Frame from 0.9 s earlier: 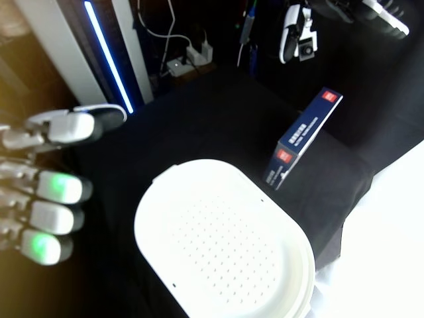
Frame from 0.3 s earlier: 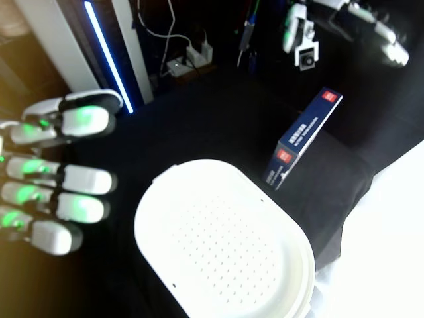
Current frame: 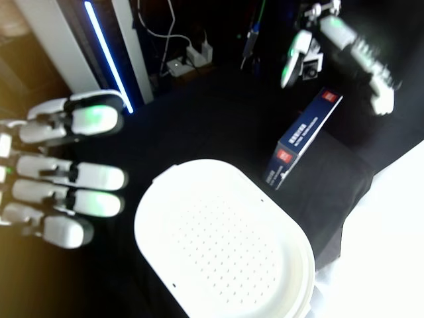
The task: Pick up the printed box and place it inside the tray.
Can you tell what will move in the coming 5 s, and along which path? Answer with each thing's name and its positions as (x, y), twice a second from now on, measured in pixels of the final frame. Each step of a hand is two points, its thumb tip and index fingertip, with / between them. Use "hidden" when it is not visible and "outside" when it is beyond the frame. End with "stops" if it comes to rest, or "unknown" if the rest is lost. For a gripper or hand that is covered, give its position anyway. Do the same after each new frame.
blue and white printed box: (303, 138) (303, 138) (294, 142) (310, 116) (294, 89) (259, 91) (233, 106) (220, 109) (209, 108) (208, 115) (194, 134)
left robot hand: (122, 100)/(121, 120) (125, 98)/(127, 117) (128, 98)/(134, 119) (128, 99)/(126, 121) (140, 106)/(141, 136) (165, 108)/(189, 149) (182, 100)/(221, 147) (187, 114)/(232, 151) (181, 113)/(228, 143) (166, 116)/(213, 151) (145, 130)/(190, 169)
right robot hand: (284, 86)/(380, 111) (282, 117)/(355, 148) (288, 124)/(309, 140) (300, 98)/(326, 108) (289, 64)/(316, 79) (262, 59)/(284, 82) (240, 73)/(258, 102) (230, 81)/(246, 114) (226, 84)/(240, 119) (239, 80)/(295, 136) (257, 72)/(331, 119)

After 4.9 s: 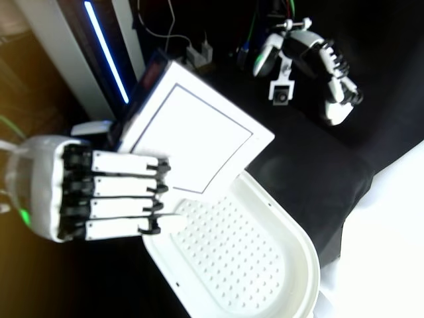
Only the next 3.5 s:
blue and white printed box: (192, 131) (201, 146) (204, 175) (207, 205) (209, 227) (207, 221) stops
left robot hand: (142, 128)/(188, 170) (154, 137)/(197, 165) (168, 159)/(210, 184) (183, 180)/(223, 203) (200, 188)/(238, 205) (226, 143)/(265, 135) (224, 119)/(244, 106) (206, 68)/(219, 49)
right robot hand: (256, 74)/(331, 122) (258, 62)/(335, 108) (260, 61)/(331, 104) (263, 59)/(327, 101) (266, 58)/(324, 98) (271, 62)/(325, 99) (276, 51)/(332, 83) (265, 40)/(346, 48)

